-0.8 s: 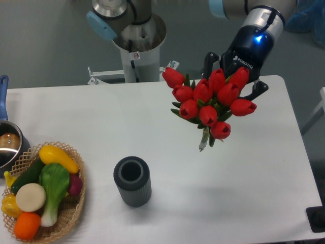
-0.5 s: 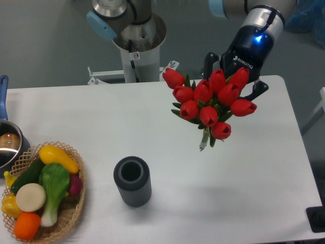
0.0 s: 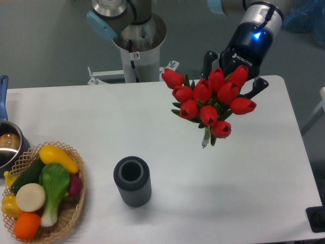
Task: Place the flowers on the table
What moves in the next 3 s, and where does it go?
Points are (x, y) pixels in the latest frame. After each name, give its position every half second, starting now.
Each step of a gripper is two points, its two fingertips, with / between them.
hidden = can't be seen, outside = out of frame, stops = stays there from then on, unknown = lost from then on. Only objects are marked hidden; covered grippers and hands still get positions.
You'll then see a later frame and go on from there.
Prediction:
red tulip bouquet: (210, 103) (213, 110) (209, 127) (203, 147) (201, 160) (203, 168) (204, 177)
gripper: (224, 115)/(207, 106) (230, 117)/(214, 111) (230, 125)/(214, 122) (221, 143)/(207, 141) (217, 152)/(205, 149) (213, 158)/(201, 155) (219, 163)/(192, 155)

